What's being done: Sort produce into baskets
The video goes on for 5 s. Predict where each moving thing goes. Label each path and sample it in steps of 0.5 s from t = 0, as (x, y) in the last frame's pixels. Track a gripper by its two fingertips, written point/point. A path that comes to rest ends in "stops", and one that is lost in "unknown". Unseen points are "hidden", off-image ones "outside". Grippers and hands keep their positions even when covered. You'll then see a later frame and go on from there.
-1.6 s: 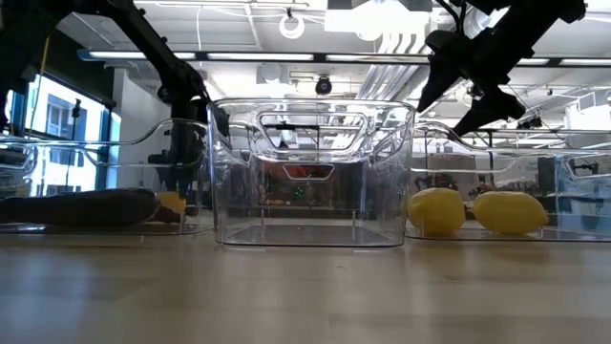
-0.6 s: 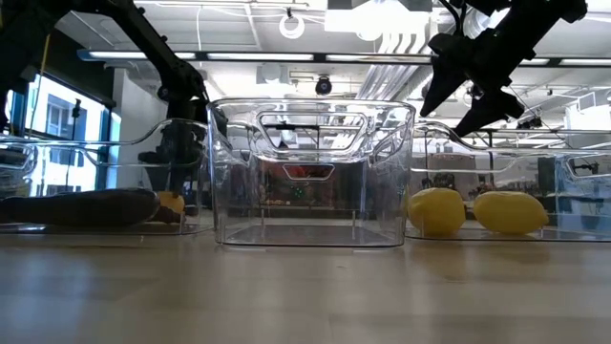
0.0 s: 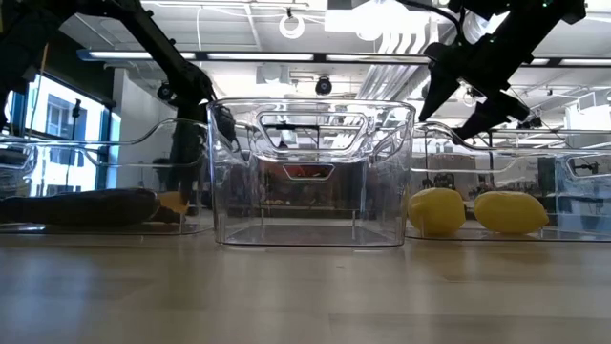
yellow lemon: (172, 203) (192, 179) (213, 156) (264, 109) (365, 69) (406, 92) (421, 161) (433, 203) (435, 207) stops
yellow lemon: (436, 211) (436, 211) (436, 211) (436, 211) (436, 211) (436, 211) (466, 211) (488, 211) stops
yellow lemon: (510, 212) (510, 212) (510, 212) (510, 212) (510, 212) (510, 212) (522, 212) (529, 212) stops
robot's left gripper: (172, 202)/(185, 203) (168, 202)/(178, 205) (166, 211)/(172, 213) (257, 112)/(264, 105) (389, 74)/(399, 53) (418, 113)/(432, 90) (404, 116)/(425, 87) (330, 55)/(332, 6) (102, 114)/(99, 74) outside outside
robot's right gripper: (422, 121)/(455, 140) (423, 120)/(455, 142) (423, 120)/(455, 142) (433, 62)/(455, 97) (441, 45)/(462, 80) (438, 57)/(460, 88) (428, 55)/(449, 88) (417, 16)/(432, 58) (398, 44)/(417, 84) (395, 55)/(413, 96) (402, 62)/(419, 100)

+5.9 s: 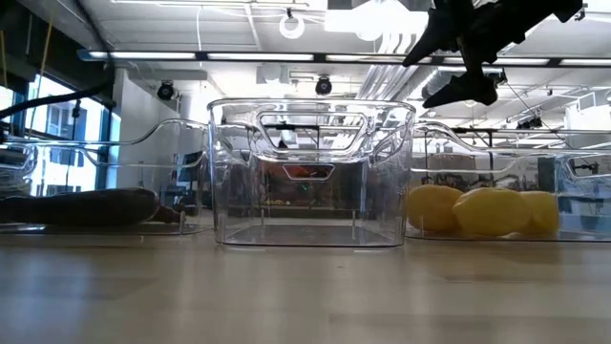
yellow lemon: hidden hidden hidden hidden hidden hidden hidden hidden (417, 71) (414, 192) (411, 206)
robot's left gripper: outside outside outside outside outside outside outside (411, 62)/(428, 55) (411, 79)/(432, 74) (404, 78)/(434, 71) (331, 19)/outside
robot's right gripper: (405, 68)/(424, 105) (405, 67)/(424, 106) (405, 67)/(424, 106) (408, 72)/(428, 109) (410, 76)/(431, 112) (411, 77)/(432, 113) (394, 32)/(406, 78) outside outside outside outside/(416, 6)

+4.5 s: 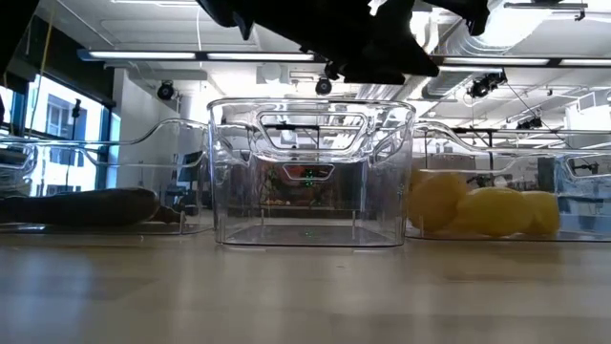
yellow lemon: (414, 192) (411, 206) stops
robot's left gripper: (404, 78)/(434, 71) (331, 19)/outside (253, 9)/outside (256, 9)/outside (256, 10)/outside (256, 10)/outside (258, 9)/outside outside outside outside outside
robot's right gripper: outside outside/(416, 6) outside/(522, 28) outside outside outside outside outside outside/(353, 2) (315, 19)/(328, 44) (303, 23)/(333, 70)

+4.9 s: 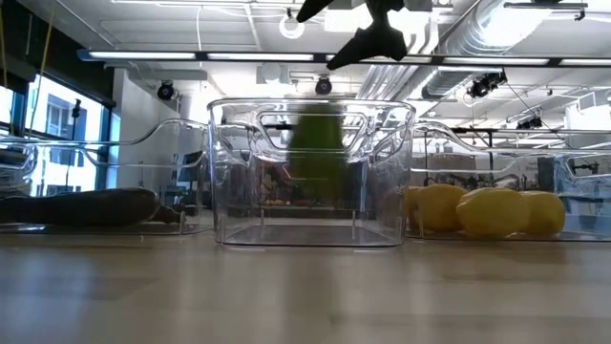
green bell pepper: (317, 153) (286, 183) (267, 202) stops
robot's left gripper: outside outside (202, 52)/(227, 32) (158, 128)/(183, 134) (131, 161)/(162, 171) (128, 183)/(158, 194) (131, 184)/(162, 196) (132, 168)/(162, 180) (129, 177)/(159, 190) (130, 186)/(159, 202) (143, 200)/(174, 212)
robot's right gripper: (305, 25)/(332, 67) outside/(343, 3) outside/(382, 22) (407, 60)/(431, 65) (430, 130)/(441, 132) (403, 125)/(420, 138) (399, 123)/(419, 137) stops

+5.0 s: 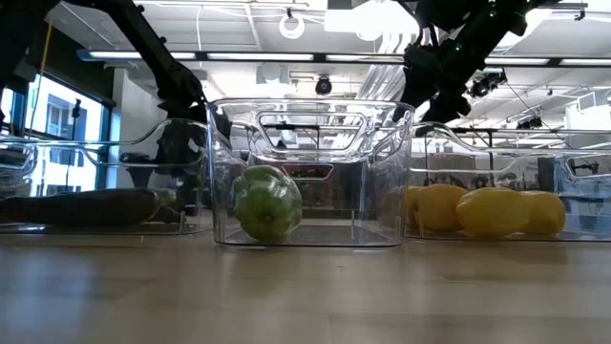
green bell pepper: (161, 200) (169, 201) (173, 201) (175, 201) (201, 160) (250, 93) (302, 46) (308, 62) (313, 140) (318, 202) (319, 203)
robot's left gripper: (143, 200)/(174, 212) (154, 202)/(185, 211) (158, 195)/(192, 200) (155, 216)/(192, 215) (182, 206)/(203, 206) (259, 95)/(275, 78) (307, 74)/(327, 42) (312, 75)/(328, 43) (327, 50)/(345, 5) (330, 44)/outside outside
robot's right gripper: (398, 121)/(416, 135) (393, 118)/(412, 132) (393, 117)/(412, 133) (393, 118)/(414, 133) (393, 119)/(414, 133) (395, 120)/(414, 133) (396, 111)/(406, 128) (393, 34)/(404, 73) outside/(393, 45) outside/(437, 28) outside/(458, 32)

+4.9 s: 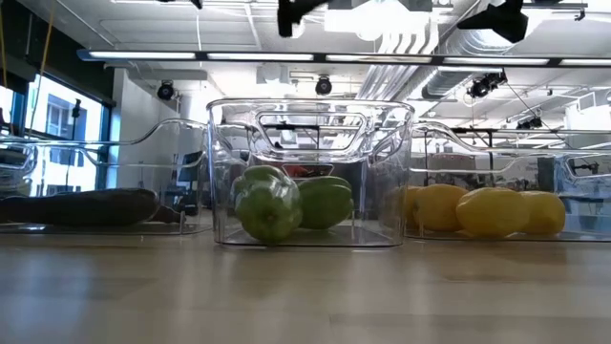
robot's left gripper: outside outside (215, 6)/outside (177, 41)/(174, 29) (171, 27)/(170, 27) (171, 30)/(171, 29) (171, 30)/(171, 29) (173, 39)/(173, 38) (174, 44)/(174, 43) stops
robot's right gripper: outside/(458, 28) outside/(444, 33) outside/(456, 13) outside outside outside (522, 7)/(522, 7) (522, 23)/(522, 23) (504, 70)/(504, 70) (498, 78)/(498, 78) (498, 71)/(498, 71)

